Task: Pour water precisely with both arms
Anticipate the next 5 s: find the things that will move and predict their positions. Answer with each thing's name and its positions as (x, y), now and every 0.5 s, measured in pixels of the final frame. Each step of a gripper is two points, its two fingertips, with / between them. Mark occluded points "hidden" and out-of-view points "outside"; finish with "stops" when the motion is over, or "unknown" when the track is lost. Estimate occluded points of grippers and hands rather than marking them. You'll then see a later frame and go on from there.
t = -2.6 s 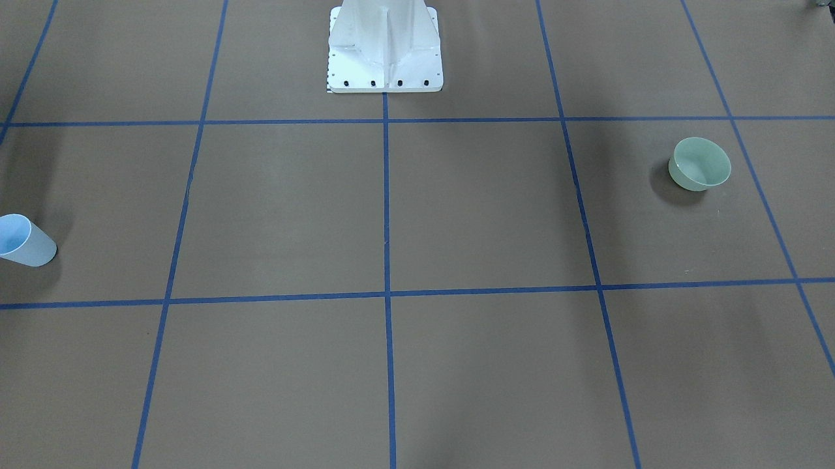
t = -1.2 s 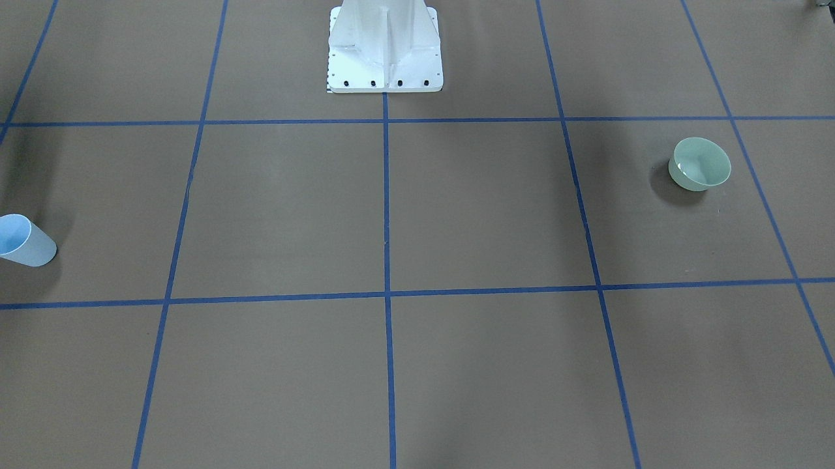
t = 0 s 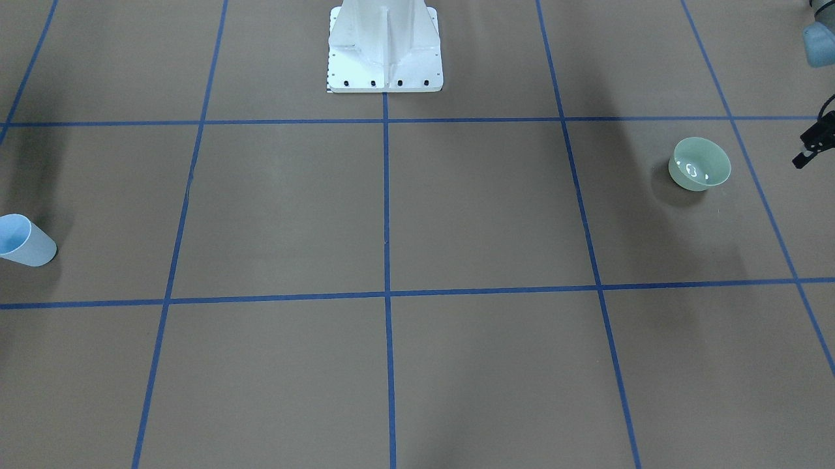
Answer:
pale green bowl: (699, 164) (699, 164) (699, 164) (699, 164) (674, 181) (648, 198) (547, 217) (466, 230) (403, 240) (388, 242) (388, 242)
robot's left gripper: outside/(798, 167) (787, 175)/(747, 171) (751, 175)/(713, 168) (730, 176)/(706, 170) (704, 180)/(703, 180) (669, 211)/(667, 211) (585, 231)/(584, 231) (450, 242)/(449, 242) (417, 248)/(416, 248) (432, 250)/(407, 248) (542, 226)/(489, 215)

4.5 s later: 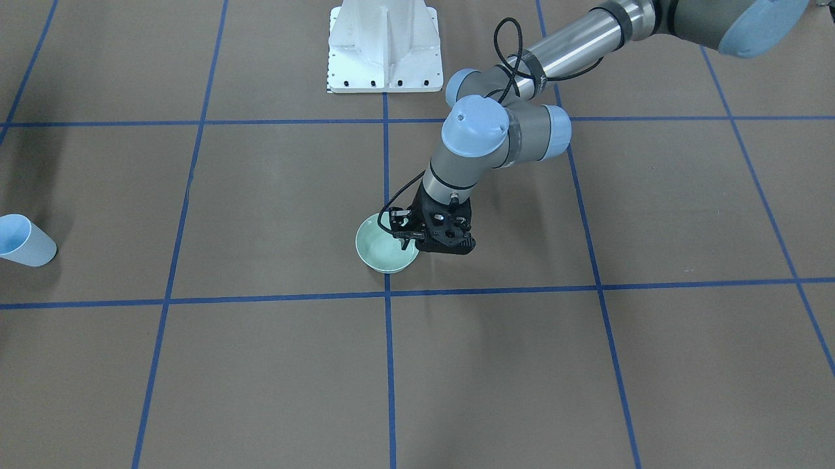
robot's left gripper: (436, 250)/(408, 247) (554, 225)/(501, 214) (780, 231)/(720, 212) outside outside stops
robot's right gripper: outside outside (1, 214)/outside (5, 185)/outside (9, 202)/outside (11, 210)/outside (34, 213)/outside (48, 228)/(6, 205) (52, 243)/(13, 218) (51, 252)/(13, 227) (26, 263)/outside

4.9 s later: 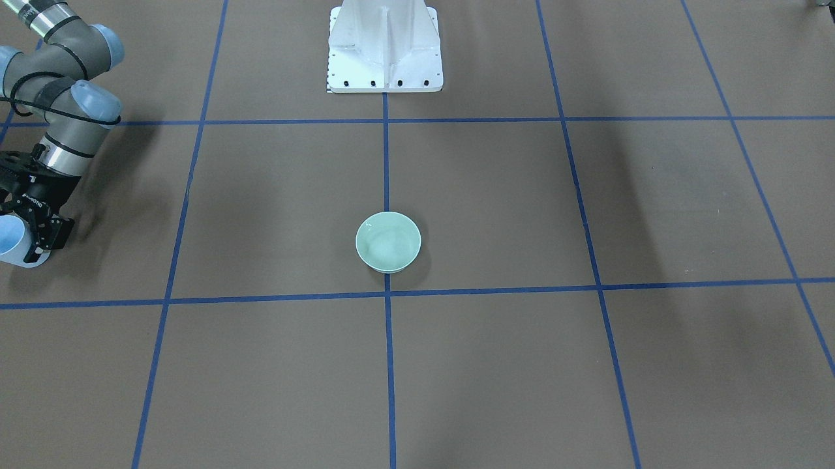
light blue cup: (18, 241) (11, 246) (3, 252) (58, 250) (128, 246) (212, 233) (307, 213) (344, 206) (354, 203) (357, 193) (361, 185)
robot's right gripper: (27, 262)/outside (19, 271)/outside outside (56, 289)/(18, 275) (160, 270)/(114, 276) (272, 232)/(237, 255) (341, 212)/(317, 240) (358, 204)/(335, 230) (362, 199)/(338, 223) (367, 191)/(343, 214) (371, 179)/(345, 201)

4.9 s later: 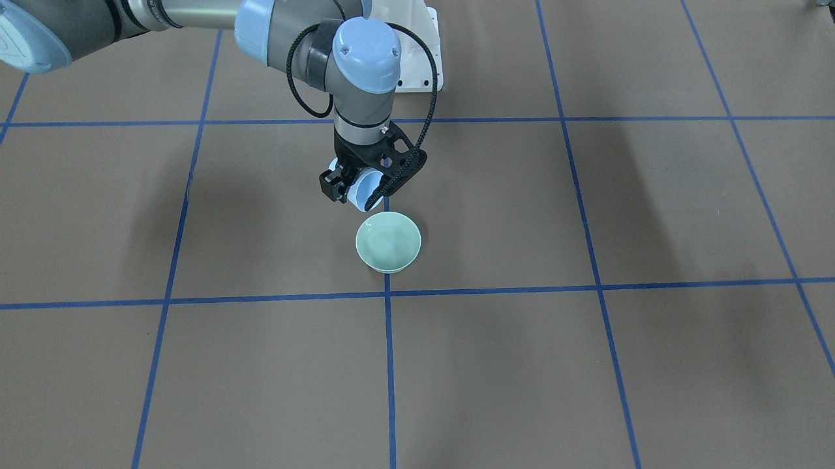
light blue cup: (360, 185) (367, 184) (373, 182) (374, 182) (374, 193) (374, 203) (363, 214) (316, 225) (268, 237) (172, 246) (98, 250)
robot's right gripper: (370, 180)/(344, 201) (382, 179)/(355, 200) (385, 175)/(357, 194) (381, 176)/(352, 195) (381, 177)/(351, 196) (392, 193)/(362, 212) (379, 214)/(347, 234) (354, 215)/(318, 237) (308, 241)/(268, 256) (203, 275)/(162, 274) (81, 276)/(41, 264)

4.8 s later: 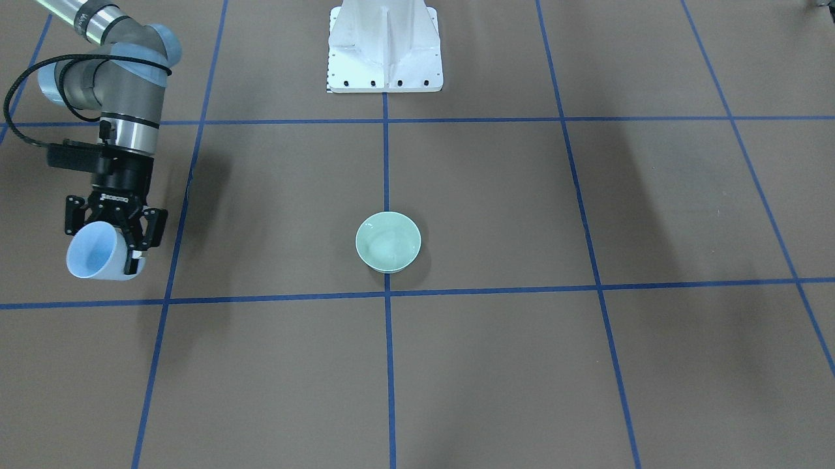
light blue cup: (103, 251) (90, 249) (78, 246) stops
robot's right gripper: (115, 277)/(74, 269) (71, 275)/(32, 262) (93, 270)/(56, 259) (103, 268)/(54, 253) (98, 267)/(49, 252) (60, 264)/(7, 247) (43, 281)/outside (48, 303)/outside (7, 291)/outside outside outside

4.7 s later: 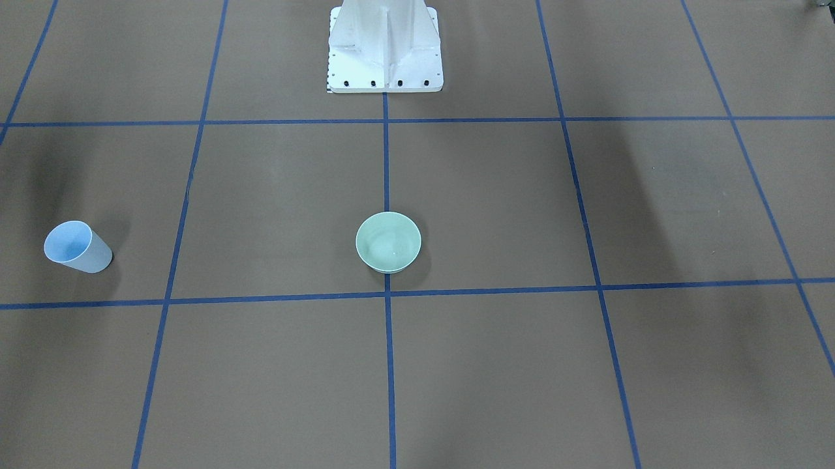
robot's left gripper: outside outside outside outside outside outside outside (755, 246)/(713, 234) (598, 252)/(556, 247) (477, 226)/(431, 228) (433, 216)/(389, 220)

